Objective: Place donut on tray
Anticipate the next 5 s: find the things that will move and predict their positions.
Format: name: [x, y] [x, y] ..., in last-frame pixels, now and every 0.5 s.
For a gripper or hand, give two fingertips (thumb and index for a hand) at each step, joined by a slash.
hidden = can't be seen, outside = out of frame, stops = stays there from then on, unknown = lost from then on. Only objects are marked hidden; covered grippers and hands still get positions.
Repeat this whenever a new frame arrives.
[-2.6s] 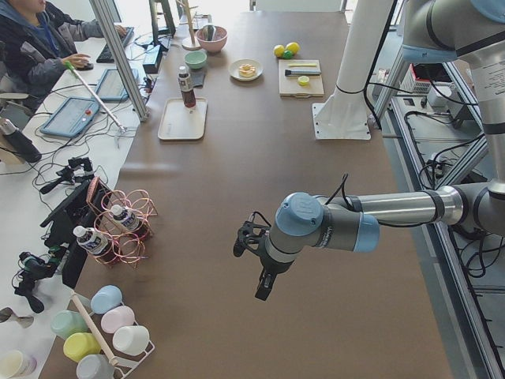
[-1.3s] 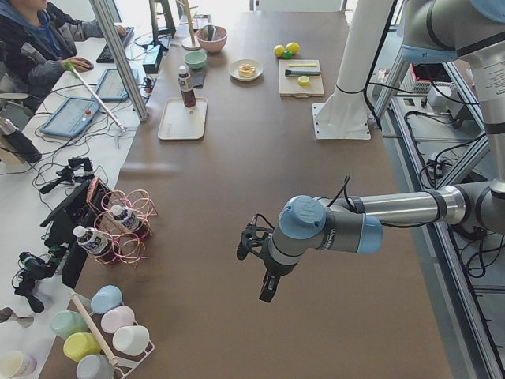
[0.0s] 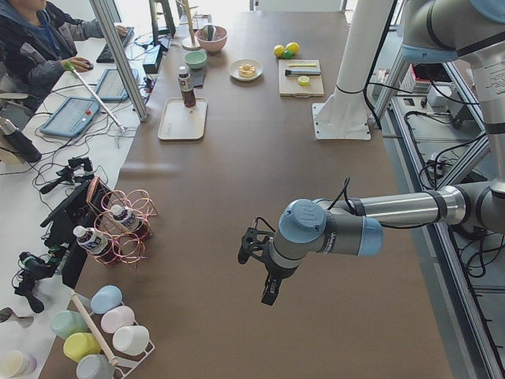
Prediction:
round cream plate: [245, 70] [245, 70] [245, 70] [245, 70] [245, 70] [245, 70] [245, 70] [244, 70] [243, 70] [248, 77] [252, 84]
hand on the right: [121, 36]/[127, 33] [120, 33]/[127, 30] [119, 31]/[125, 28] [116, 31]/[121, 28] [109, 36]/[115, 35] [102, 41]/[108, 42] [102, 43]/[109, 44] [112, 40]/[118, 40] [121, 37]/[126, 36] stops
robot's left gripper: [265, 298]/[274, 268] [265, 298]/[274, 268] [266, 298]/[274, 268] [266, 297]/[274, 268] [265, 296]/[273, 267] [264, 296]/[273, 266] [262, 293]/[271, 264] [253, 256]/[258, 228] [251, 191]/[253, 167] [254, 144]/[252, 124] [257, 120]/[255, 103]
robot's right gripper: [256, 9]/[254, 4] [252, 23]/[251, 18] [245, 44]/[245, 40] [245, 58]/[245, 52] [246, 63]/[246, 58] [246, 63]/[247, 61] [245, 60]/[245, 60] [246, 57]/[246, 56] [247, 63]/[247, 63] [249, 69]/[249, 69] [256, 74]/[256, 74]

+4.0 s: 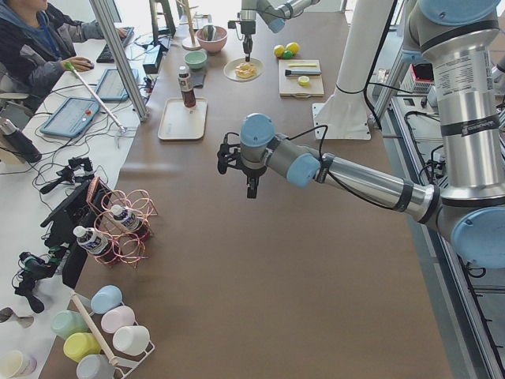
round cream plate: [243, 69] [248, 77] [252, 84] [255, 89] [257, 90] [257, 92] [254, 94] [240, 99] [225, 105] [205, 111] [185, 117]
golden braided donut: [245, 70] hidden hidden hidden [259, 91] [258, 92] [255, 94] [242, 99] [227, 105] [207, 111] [187, 117]
hand on the left: [87, 64]/[93, 64] [87, 64]/[93, 64] [87, 64]/[93, 64] [87, 64]/[93, 64] [87, 64]/[93, 64] [87, 64]/[93, 64] [87, 64]/[93, 64] [88, 63]/[94, 63] [88, 62]/[95, 62] [82, 62]/[88, 67] [75, 61]/[81, 72]
robot's left gripper: [251, 196]/[254, 172] [253, 146]/[252, 126] [257, 121]/[255, 103] [259, 114]/[256, 98] [263, 110]/[260, 96] [264, 108]/[262, 99] [262, 104]/[262, 103] [259, 106]/[259, 105] [235, 115]/[234, 115] [200, 123]/[200, 123] [187, 129]/[187, 129]
robot's right gripper: [247, 62]/[247, 62] [249, 68]/[249, 68] [255, 74]/[255, 74] [259, 77]/[259, 77] [259, 76]/[259, 76] [261, 77]/[261, 77] [263, 77]/[263, 77] [261, 71]/[263, 70] [259, 61]/[262, 59] [255, 49]/[255, 46] [252, 39]/[252, 36]

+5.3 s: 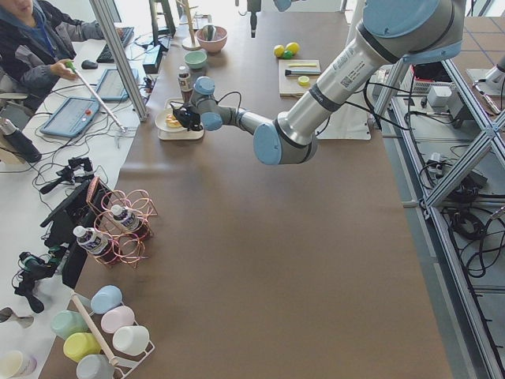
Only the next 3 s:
hand on the right: [117, 36]/[122, 36] [53, 17]/[50, 12] outside outside outside outside outside
robot's left gripper: [189, 131]/[188, 130] [192, 129]/[191, 129] [195, 131]/[188, 122] [203, 134]/[197, 120] [202, 163]/[205, 145] [201, 218]/[214, 197] [227, 255]/[243, 229]
robot's right gripper: [253, 38]/[252, 35] [253, 39]/[252, 35] [252, 39]/[251, 35] [246, 33]/[245, 29] [245, 20]/[242, 15] [246, 11]/[244, 5] [247, 9]/[244, 3]

